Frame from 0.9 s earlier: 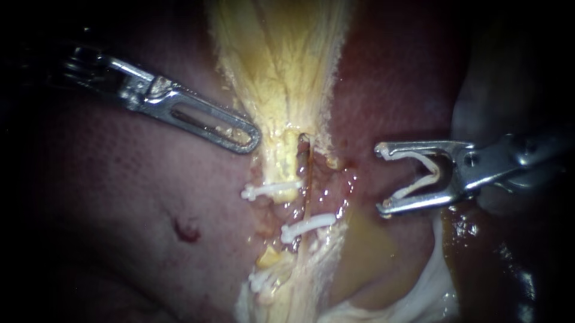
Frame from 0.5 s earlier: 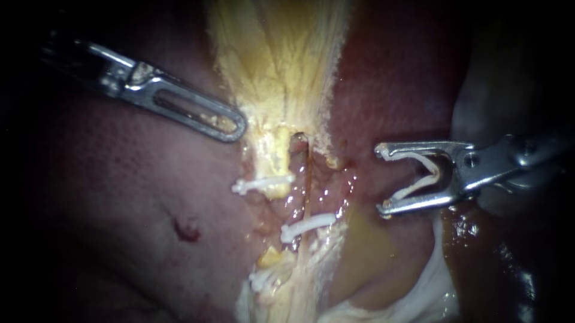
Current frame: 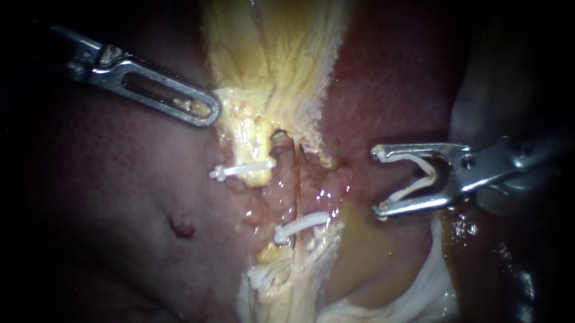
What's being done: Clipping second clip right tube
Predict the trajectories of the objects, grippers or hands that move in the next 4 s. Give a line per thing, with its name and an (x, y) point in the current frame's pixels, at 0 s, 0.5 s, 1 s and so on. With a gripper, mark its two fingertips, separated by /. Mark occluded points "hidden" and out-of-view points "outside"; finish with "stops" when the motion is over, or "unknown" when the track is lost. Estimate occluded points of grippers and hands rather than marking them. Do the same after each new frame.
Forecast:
white surgical clip: (409, 179) (370, 196) (347, 197) (325, 206) (313, 211) (306, 226) (302, 238) stops
right gripper: (373, 151)/(376, 214) (338, 173)/(337, 231) (320, 177)/(315, 226) (301, 188)/(295, 235) (286, 196)/(280, 243) (275, 210)/(278, 257) (267, 224)/(275, 271) (266, 234)/(272, 265) (267, 241)/(270, 257)

